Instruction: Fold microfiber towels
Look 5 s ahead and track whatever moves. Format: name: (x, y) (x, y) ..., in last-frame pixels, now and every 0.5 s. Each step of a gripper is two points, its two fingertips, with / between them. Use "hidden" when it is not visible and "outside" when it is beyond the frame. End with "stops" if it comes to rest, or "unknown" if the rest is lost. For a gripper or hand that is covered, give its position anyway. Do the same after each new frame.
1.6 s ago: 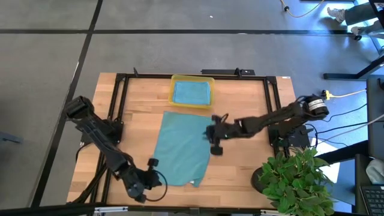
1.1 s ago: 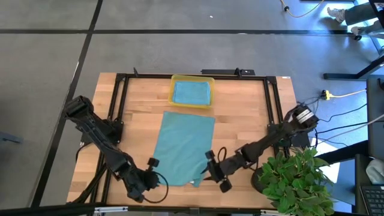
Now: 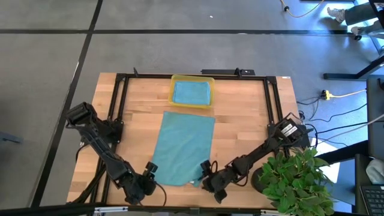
light blue microfiber towel: (182, 149) (182, 149) (182, 149) (182, 150) (182, 152) (182, 154) (182, 152) (182, 149) (182, 147) (183, 142) (185, 140)
robot's left gripper: (155, 182)/(152, 188) (151, 177)/(147, 182) (150, 174)/(147, 179) (152, 176)/(150, 180) (151, 179)/(151, 179) (149, 186)/(149, 186) (156, 197)/(156, 197) (154, 174)/(154, 174) (157, 143)/(157, 143) (155, 130)/(155, 130) (157, 128)/(158, 129)
robot's right gripper: (202, 188)/(199, 181) (200, 185)/(198, 181) (199, 184)/(197, 181) (197, 188)/(196, 184) (197, 186)/(196, 185) (201, 189)/(201, 188) (202, 192)/(202, 191) (205, 170)/(205, 170) (205, 140)/(205, 140) (206, 125)/(206, 125) (206, 121)/(207, 121)

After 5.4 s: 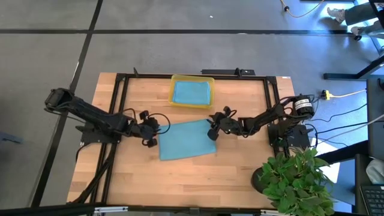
light blue microfiber towel: (185, 140) (185, 140) (185, 140) (185, 140) (185, 140) (185, 144) (186, 151) (186, 154) (186, 154) (186, 154) (187, 148)
robot's left gripper: (159, 126)/(160, 129) (168, 135)/(169, 139) (169, 146)/(170, 150) (169, 155)/(170, 159) (164, 154)/(165, 158) (160, 152)/(160, 155) (164, 149)/(165, 153) (167, 138)/(167, 142) (171, 142)/(171, 146) (163, 156)/(163, 159) (157, 145)/(158, 148)
robot's right gripper: (206, 120)/(209, 117) (203, 126)/(205, 122) (205, 124)/(205, 124) (206, 124)/(206, 124) (206, 126)/(206, 126) (208, 137)/(208, 137) (208, 151)/(208, 150) (208, 149)/(208, 149) (200, 142)/(200, 142) (185, 138)/(185, 137) (187, 132)/(187, 132)

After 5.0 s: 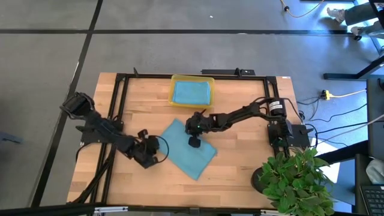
robot's left gripper: (157, 145)/(158, 148) (158, 129)/(160, 132) (160, 131)/(160, 135) (170, 169)/(169, 173) (177, 176)/(175, 181) (175, 174)/(171, 181) (177, 169)/(173, 175) (178, 170)/(174, 174) (177, 175)/(177, 175) (177, 174)/(177, 174) (175, 170)/(175, 170)
robot's right gripper: (187, 132)/(187, 132) (192, 130)/(193, 129) (193, 134)/(194, 132) (201, 144)/(201, 140) (206, 146)/(206, 143) (206, 148)/(206, 145) (205, 148)/(205, 145) (206, 150)/(206, 147) (209, 160)/(208, 157) (212, 166)/(209, 159) (212, 169)/(208, 161)

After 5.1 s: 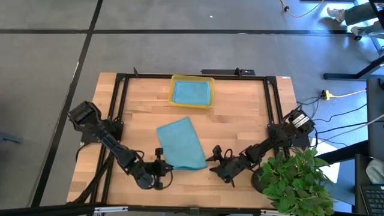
light blue microfiber towel: (182, 145) (182, 144) (181, 143) (182, 142) (181, 142) (181, 143) (183, 155) (184, 162) stops
robot's left gripper: (175, 168)/(175, 168) (179, 161)/(179, 161) (181, 158)/(181, 158) (180, 159)/(180, 159) (178, 159)/(178, 159) (176, 161)/(176, 161) (167, 180)/(167, 180) (165, 189)/(165, 189) (175, 194)/(173, 200) (174, 190)/(171, 197) (176, 186)/(174, 192)
robot's right gripper: (210, 170)/(206, 161) (206, 170)/(204, 161) (199, 174)/(196, 165) (202, 166)/(200, 157) (203, 163)/(203, 157) (204, 164)/(204, 161) (204, 179)/(204, 179) (198, 176)/(198, 176) stops

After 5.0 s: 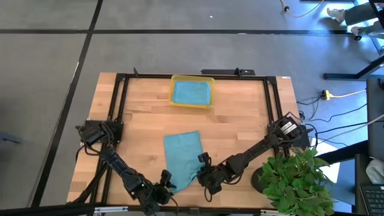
light blue microfiber towel: (183, 161) (180, 163) (177, 162) (174, 156) (172, 150) (173, 148) stops
robot's left gripper: (176, 186)/(174, 192) (173, 190)/(173, 190) (167, 191)/(167, 191) (160, 169)/(160, 169) (160, 154)/(160, 154) (159, 153)/(159, 153) (158, 150)/(159, 152) (157, 142)/(158, 145) (160, 147)/(161, 152) (164, 156)/(164, 160) (169, 160)/(170, 165)
robot's right gripper: (198, 174)/(198, 173) (199, 174)/(199, 174) (197, 179)/(197, 179) (188, 155)/(188, 155) (185, 139)/(185, 139) (182, 134)/(182, 133) (182, 133)/(183, 127) (184, 135)/(184, 129) (183, 138)/(184, 132) (186, 145)/(186, 142) (189, 142)/(189, 140)

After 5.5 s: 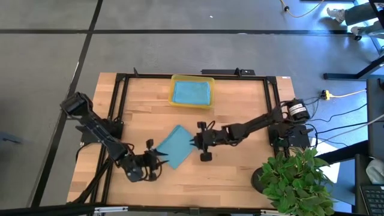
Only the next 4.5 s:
robot's left gripper: (169, 156)/(169, 161) (155, 140)/(156, 141) (157, 147)/(158, 147) (164, 155)/(164, 155) (170, 159)/(170, 159) (175, 153)/(174, 158) (176, 151)/(175, 157) (176, 151)/(175, 158) (175, 157)/(173, 163) (170, 155)/(169, 162)
robot's right gripper: (190, 144)/(190, 141) (197, 153)/(197, 151) (196, 138)/(196, 135) (200, 137)/(200, 135) (200, 164)/(197, 158) (199, 160)/(195, 153) (196, 161)/(191, 154) (194, 163)/(191, 158) (192, 161)/(192, 160) (188, 156)/(188, 156)

